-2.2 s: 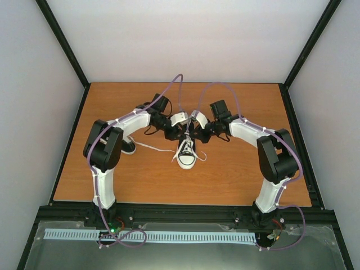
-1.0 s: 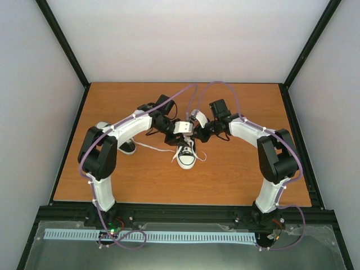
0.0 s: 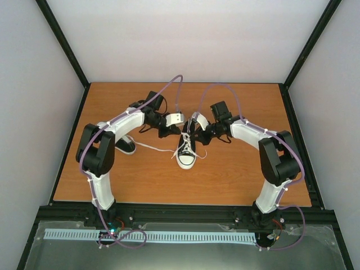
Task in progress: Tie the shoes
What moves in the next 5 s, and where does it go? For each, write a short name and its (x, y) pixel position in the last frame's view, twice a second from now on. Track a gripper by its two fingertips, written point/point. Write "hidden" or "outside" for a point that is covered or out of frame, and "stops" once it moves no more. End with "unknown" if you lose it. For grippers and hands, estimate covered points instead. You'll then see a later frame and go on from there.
robot's left gripper: (180, 133)/(180, 133) (180, 136)/(180, 140) (183, 133)/(181, 146) (187, 132)/(185, 143) (189, 137)/(189, 138) (190, 137)/(190, 137) (189, 136)/(189, 136) (189, 136)/(189, 136) (189, 136)/(189, 136) (188, 134)/(188, 137) (184, 135)/(184, 136)
robot's right gripper: (191, 138)/(191, 138) (191, 140)/(191, 140) (191, 138)/(191, 138) (190, 139)/(190, 139) (191, 138)/(191, 138) (195, 135)/(197, 132) (194, 134)/(194, 134) (190, 136)/(191, 135) (189, 136)/(190, 135) (191, 133)/(191, 133) (193, 134)/(194, 134)

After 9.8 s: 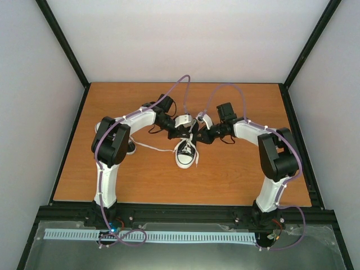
robot's left gripper: (190, 137)/(190, 137) (189, 137)/(189, 137) (189, 137)/(189, 137) (188, 137)/(189, 138) (182, 133)/(183, 139) (182, 135)/(182, 135) (179, 139)/(179, 139) (175, 140)/(175, 140) (171, 139)/(171, 139) stops
robot's right gripper: (192, 139)/(193, 138) (189, 138)/(190, 137) (188, 137)/(190, 135) (190, 137)/(190, 137) (192, 138)/(192, 138) (193, 138)/(193, 138) (194, 137)/(195, 137) (200, 140)/(200, 140) (202, 145)/(203, 144) (204, 146)/(205, 146) (207, 147)/(207, 147)

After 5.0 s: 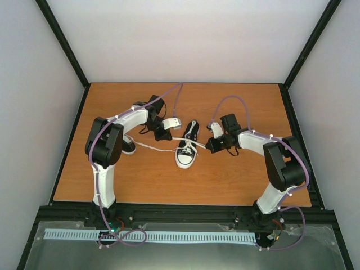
black sneaker with white laces: (187, 144) (187, 144) (187, 144) (187, 144) (187, 144) (187, 144) (187, 144) (187, 144) (187, 144) (187, 144) (211, 142)
robot's left gripper: (170, 139)/(170, 139) (170, 139)/(170, 139) (170, 140)/(170, 140) (170, 140)/(170, 140) (169, 135)/(171, 145) (167, 124)/(171, 139) (149, 98)/(163, 112) (111, 105)/(130, 110) (99, 133)/(119, 140) (92, 136)/(112, 144) (93, 136)/(113, 144)
robot's right gripper: (207, 147)/(207, 147) (207, 147)/(207, 147) (208, 146)/(208, 146) (208, 146)/(208, 146) (207, 145)/(214, 142) (211, 132)/(219, 129) (215, 117)/(234, 112) (211, 108)/(231, 109) (192, 123)/(209, 122) (187, 126)/(200, 124) (198, 125)/(198, 125)

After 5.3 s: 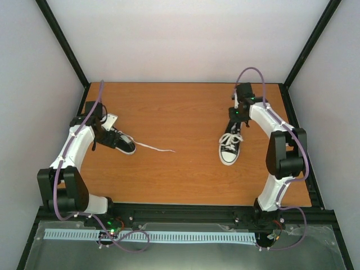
black sneaker with white laces: (116, 138) (116, 138) (116, 138) (115, 138) (114, 140) (121, 144) (140, 149) (153, 154) (159, 155) (159, 155) (161, 156)
robot's left gripper: (97, 136)/(115, 143) (106, 139)/(121, 145) (116, 140)/(127, 151) (121, 139)/(117, 158) (130, 132)/(125, 148) (130, 144)/(130, 145) (149, 140)/(149, 140) (163, 140)/(164, 140) (163, 136)/(175, 135) (140, 113)/(146, 114) (145, 159)/(148, 162)
robot's right gripper: (235, 118)/(236, 118) (230, 121)/(235, 120) (226, 114)/(239, 113) (214, 110)/(230, 108) (213, 112)/(228, 110) (213, 114)/(227, 113) (210, 119)/(224, 118) (210, 121)/(224, 121) (200, 128)/(212, 126) (176, 143)/(187, 141) (170, 141)/(180, 140)

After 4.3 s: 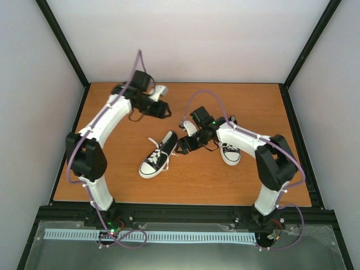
black sneaker with white laces: (159, 155) (161, 156) (163, 157) (163, 157) (163, 157) (164, 155) (173, 146) (171, 146) (181, 155) (175, 155) (177, 156)
robot's left gripper: (160, 113)/(169, 115) (141, 156)/(145, 158) (149, 158)/(152, 162) (142, 145)/(147, 152) (147, 144)/(149, 148) (150, 142)/(151, 143) (150, 133)/(150, 133) (154, 122)/(154, 123) (161, 134)/(162, 135) (158, 142)/(159, 143) (159, 145)/(159, 145)
robot's right gripper: (176, 151)/(187, 146) (174, 143)/(184, 141) (170, 139)/(179, 138) (174, 165)/(182, 161) (174, 166)/(180, 163) (177, 163)/(177, 163) (183, 136)/(183, 136) (185, 137)/(186, 137) (192, 142)/(192, 142) (198, 139)/(198, 139) (199, 140)/(199, 140)

